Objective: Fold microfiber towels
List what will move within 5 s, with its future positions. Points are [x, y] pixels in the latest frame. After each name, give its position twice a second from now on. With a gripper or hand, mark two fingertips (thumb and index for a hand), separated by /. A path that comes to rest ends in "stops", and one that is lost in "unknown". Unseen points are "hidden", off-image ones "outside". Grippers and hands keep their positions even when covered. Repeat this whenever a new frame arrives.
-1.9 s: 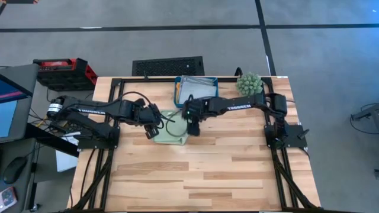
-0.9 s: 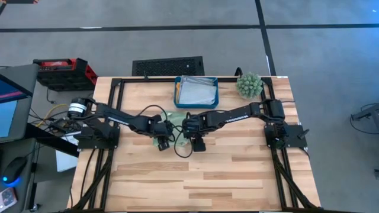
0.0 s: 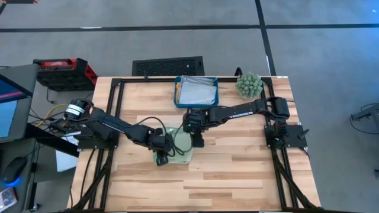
light green microfiber towel: [174, 146] [175, 146] [175, 146] [175, 147] [175, 147] [175, 149] [176, 145] [180, 136] [183, 131] stops
robot's left gripper: [168, 149]/[169, 154] [161, 141]/[163, 146] [159, 137]/[160, 142] [157, 136]/[159, 142] [157, 136]/[159, 142] [157, 136]/[159, 142] [157, 136]/[159, 142] [157, 136]/[159, 142] [158, 131]/[161, 137] [168, 117]/[169, 121] [173, 119]/[173, 123]
robot's right gripper: [191, 137]/[191, 128] [188, 131]/[188, 124] [188, 135]/[188, 128] [189, 137]/[188, 131] [191, 139]/[190, 134] [190, 144]/[189, 138] [188, 142]/[188, 142] [192, 126]/[192, 125] [196, 123]/[196, 123] [195, 127]/[195, 126] [195, 130]/[195, 129]

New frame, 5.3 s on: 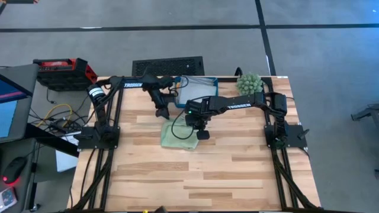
light green microfiber towel: [181, 133] [180, 134] [180, 134] [180, 134] [182, 131] [188, 120] [192, 106] [195, 94] [196, 88] stops
robot's left gripper: [169, 116]/[169, 119] [173, 121]/[172, 124] [171, 121]/[170, 124] [170, 122]/[170, 126] [169, 124]/[169, 124] [175, 113]/[175, 113] [180, 98]/[180, 98] [181, 81]/[181, 81] [182, 79]/[182, 80] [181, 75]/[183, 79] [172, 79]/[173, 80]
robot's right gripper: [194, 130]/[194, 129] [194, 129]/[194, 128] [194, 129]/[194, 128] [194, 128]/[194, 128] [195, 124]/[195, 124] [201, 113]/[201, 113] [207, 98]/[207, 97] [210, 80]/[210, 80] [211, 80]/[212, 79] [212, 81]/[214, 74] [216, 70]/[217, 68]

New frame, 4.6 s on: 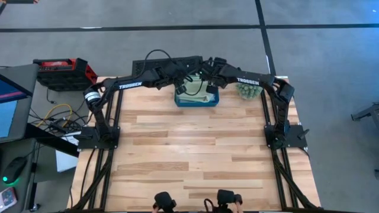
hand on the left: [173, 212]/[157, 207] outside outside outside outside outside outside outside outside [23, 175]/[12, 164] [22, 173]/[13, 163]
robot's left gripper: [180, 73]/[183, 78] [167, 83]/[168, 84] [151, 109]/[151, 109] [151, 119]/[151, 119] [146, 121]/[146, 121] stops
robot's right gripper: [213, 79]/[215, 71] [219, 70]/[219, 69] [229, 99]/[229, 98] [237, 122]/[237, 122] [238, 130]/[238, 130] [237, 133]/[237, 132] stops

